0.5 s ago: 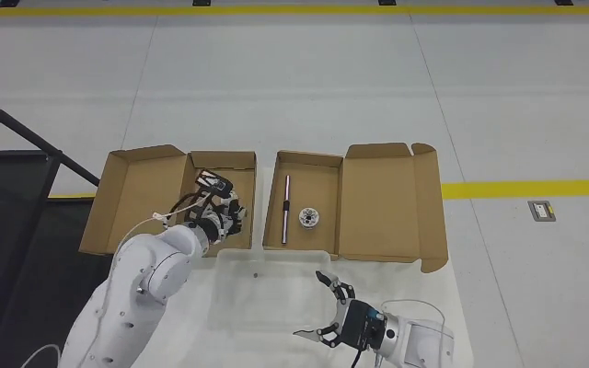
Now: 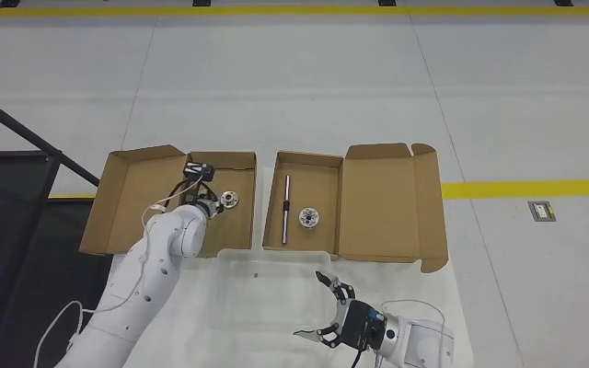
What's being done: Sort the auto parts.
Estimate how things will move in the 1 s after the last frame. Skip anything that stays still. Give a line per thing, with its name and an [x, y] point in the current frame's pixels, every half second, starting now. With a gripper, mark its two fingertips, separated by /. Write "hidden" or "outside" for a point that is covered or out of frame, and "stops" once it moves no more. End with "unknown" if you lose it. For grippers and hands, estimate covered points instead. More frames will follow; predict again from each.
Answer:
robot's left gripper: [214, 195]/[217, 196] [207, 203]/[214, 204] [199, 196]/[222, 199]

